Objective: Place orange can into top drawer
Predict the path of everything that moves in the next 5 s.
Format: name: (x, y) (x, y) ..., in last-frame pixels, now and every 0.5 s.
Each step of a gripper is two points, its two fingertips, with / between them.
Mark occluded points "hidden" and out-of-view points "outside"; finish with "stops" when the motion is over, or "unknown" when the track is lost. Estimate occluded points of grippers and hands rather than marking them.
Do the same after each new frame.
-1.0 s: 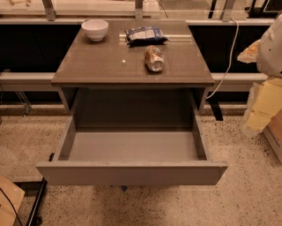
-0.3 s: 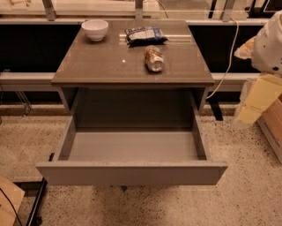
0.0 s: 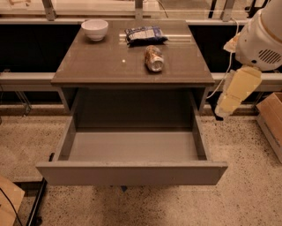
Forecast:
yellow-fingered gripper: (220, 114)/(225, 48) (211, 103)/(220, 42) (198, 96)/(214, 38) (171, 81)/(195, 33) (156, 71)/(181, 30) (151, 69)/(174, 33) (149, 70)/(169, 38) (144, 71)/(162, 42) (137, 71)/(156, 45) (136, 69)/(152, 48) (141, 67)/(152, 52)

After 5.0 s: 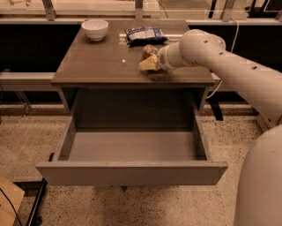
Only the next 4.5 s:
orange can: (152, 57) (150, 52) (152, 48) (156, 58) (164, 79) (173, 105) (170, 108) (165, 111) (159, 121) (153, 128)
yellow-fingered gripper: (141, 67)/(152, 52) (144, 64)/(154, 50) (148, 62)/(158, 46) (156, 74)/(168, 53) (170, 94)/(179, 71) (182, 120)/(188, 94) (179, 122)/(184, 97) (174, 125)/(179, 101) (168, 133)/(172, 111) (162, 139)/(167, 119)

